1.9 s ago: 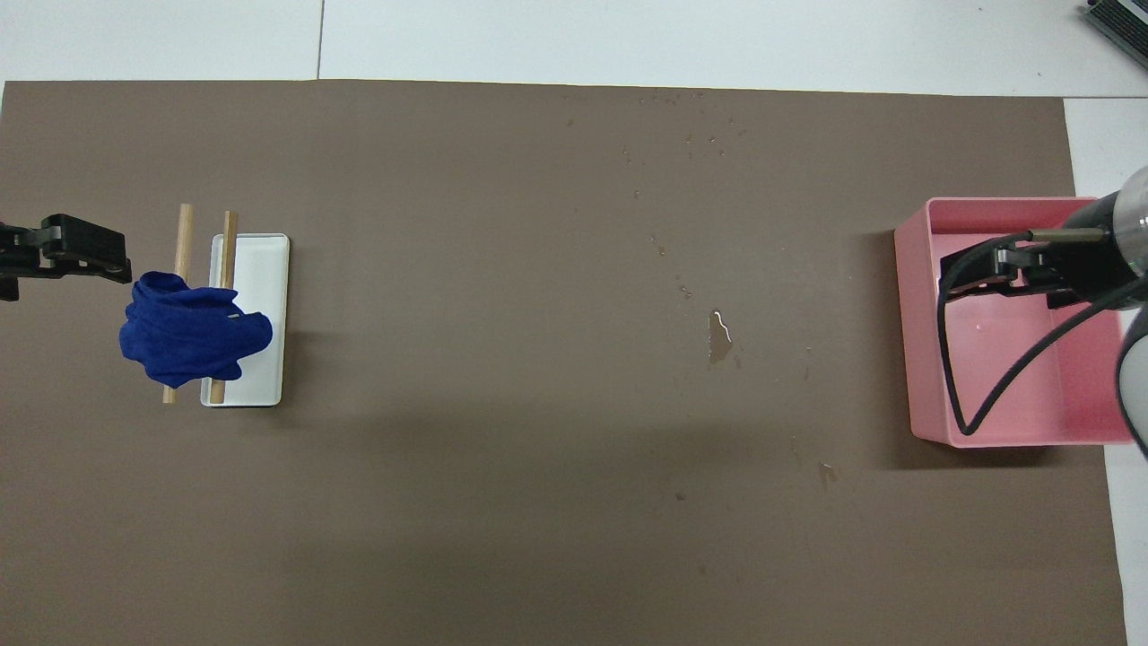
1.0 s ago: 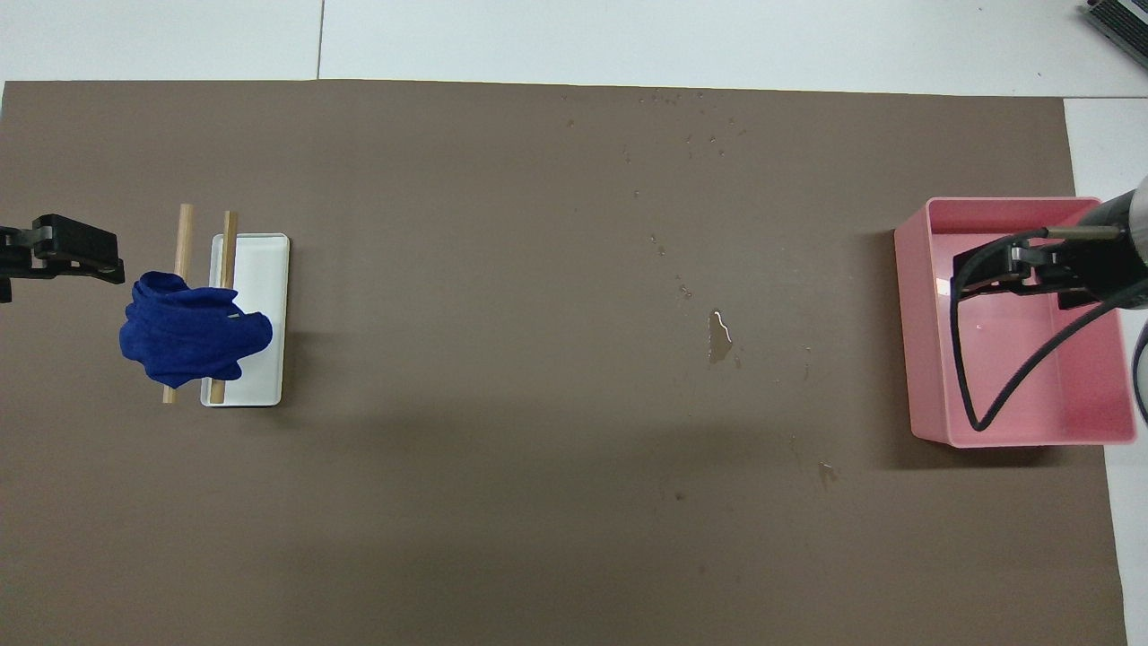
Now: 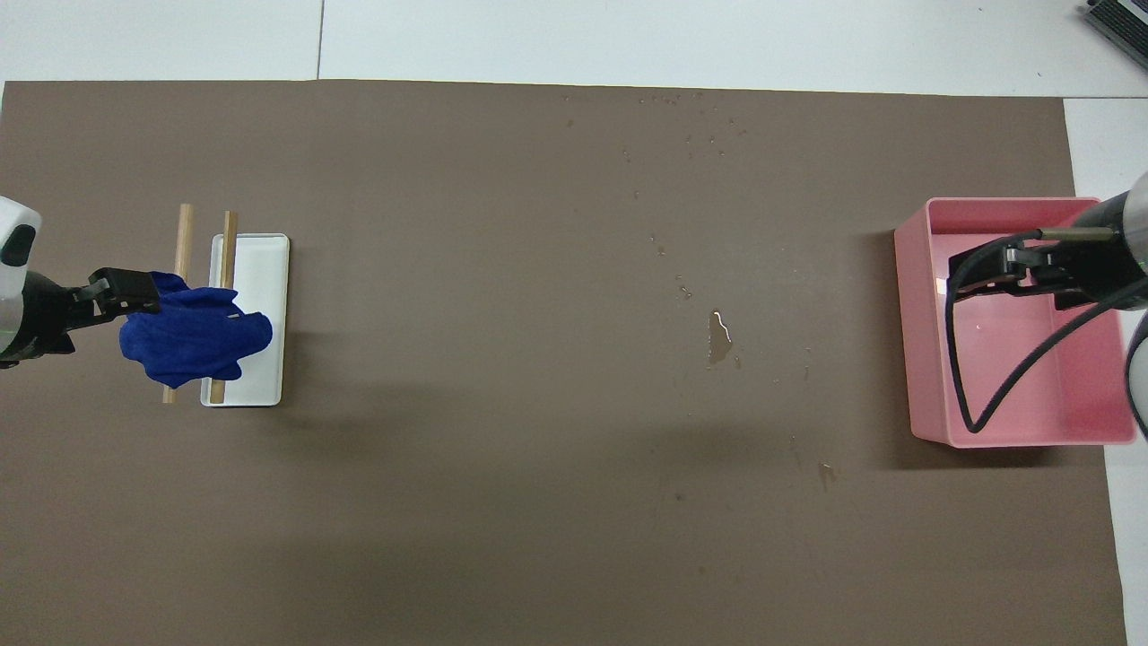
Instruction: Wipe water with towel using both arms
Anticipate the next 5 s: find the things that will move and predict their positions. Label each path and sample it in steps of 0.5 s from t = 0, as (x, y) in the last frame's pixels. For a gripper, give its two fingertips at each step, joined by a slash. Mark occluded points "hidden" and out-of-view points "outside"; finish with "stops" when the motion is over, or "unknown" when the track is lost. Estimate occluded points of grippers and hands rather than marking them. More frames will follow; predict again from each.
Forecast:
blue towel: (190, 332) (190, 332) (191, 332) (197, 331) (259, 311) (347, 285) (443, 260) (564, 279) (630, 283) (642, 280) (641, 280)
robot's left gripper: (147, 302)/(65, 340) (171, 287)/(106, 335) (177, 282)/(132, 327) (163, 300)/(150, 313) (213, 282)/(204, 296) (320, 256)/(319, 273) (400, 239)/(408, 255) (535, 265)/(545, 280) (614, 274)/(626, 289) (616, 256)/(628, 271) (616, 256)/(629, 272)
robot's right gripper: (1056, 298)/(955, 291) (1071, 298)/(967, 290) (1082, 306)/(977, 296) (1070, 308)/(967, 297) (1063, 305)/(962, 292) (1049, 301)/(949, 287) (936, 298)/(851, 259) (791, 289)/(733, 218) (699, 310)/(654, 230) (675, 324)/(634, 244) (650, 288)/(642, 271)

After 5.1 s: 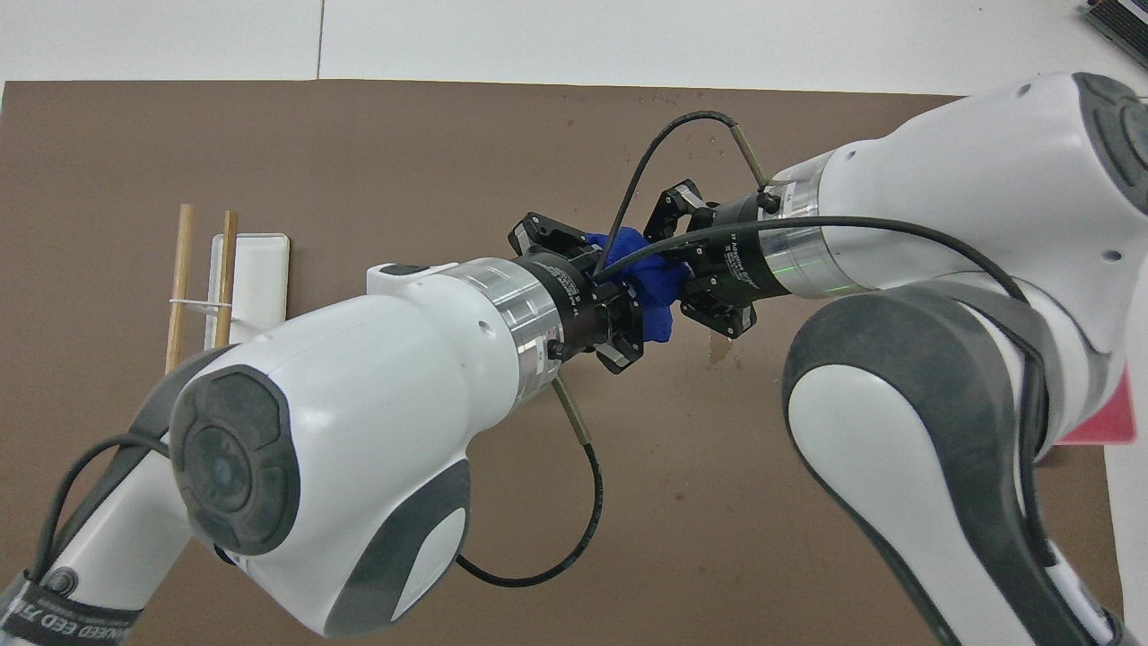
blue towel: (640, 280) (642, 271) (707, 224) (734, 205) (733, 148) (703, 196) (704, 247) (715, 299) (727, 348) (734, 396) (795, 400)
robot's left gripper: (616, 255)/(628, 271) (603, 239)/(637, 282) (548, 223)/(612, 301) (428, 228)/(476, 310) (302, 249)/(305, 342) (200, 258)/(175, 349) (165, 254)/(94, 327) (185, 283)/(80, 322) (204, 307)/(91, 321) (201, 304)/(90, 320) (184, 288)/(75, 303)
robot's right gripper: (649, 284)/(643, 272) (659, 272)/(654, 262) (729, 221)/(724, 211) (758, 182)/(751, 175) (756, 121)/(749, 115) (720, 169)/(713, 164) (716, 253)/(709, 249) (733, 318)/(727, 315) (750, 370)/(743, 367) (760, 429)/(752, 427) (812, 408)/(804, 405)

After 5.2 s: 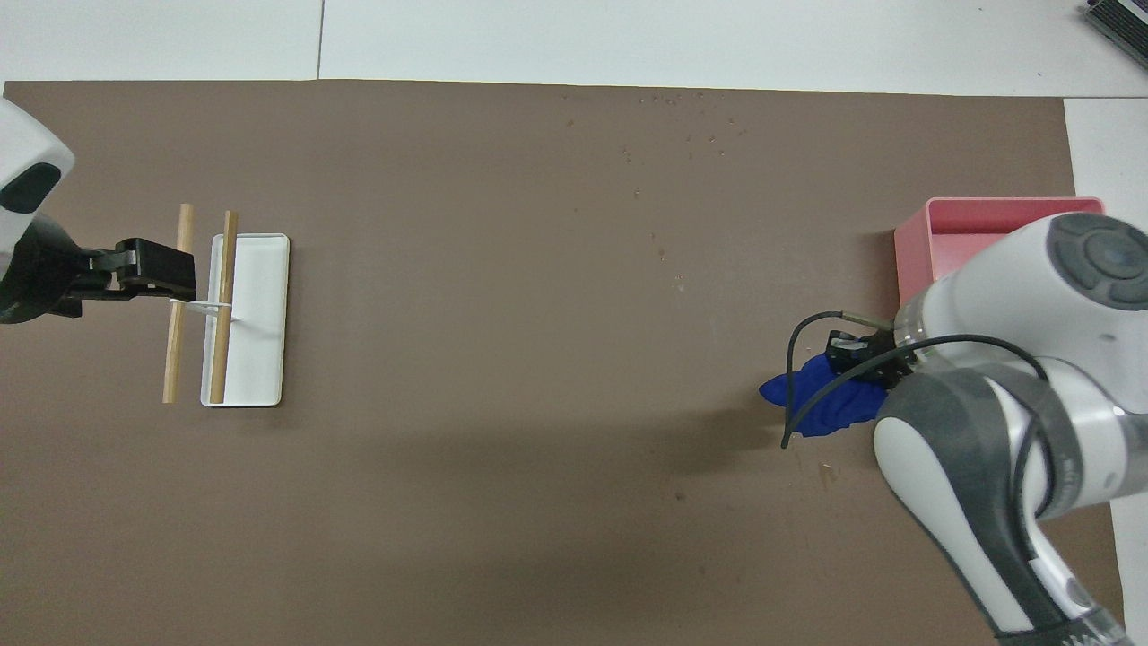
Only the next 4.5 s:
blue towel: (827, 395) (977, 338) (1025, 334) (993, 366) (978, 375) stops
robot's left gripper: (183, 287)/(75, 303) (140, 276)/(32, 297) (173, 280)/(65, 297) (231, 290)/(123, 300) (284, 305)/(177, 307) (216, 285)/(106, 295) (191, 312)/(78, 323) (194, 309)/(81, 317) (189, 304)/(76, 311) (190, 299)/(78, 306)
robot's right gripper: (855, 384)/(846, 381) (1019, 326)/(1009, 323) (1057, 328)/(1048, 325) (1017, 364)/(1005, 359) (1071, 349)/(1004, 328) (1010, 336)/(932, 318) (1014, 307)/(924, 284) (1042, 308)/(946, 284) stops

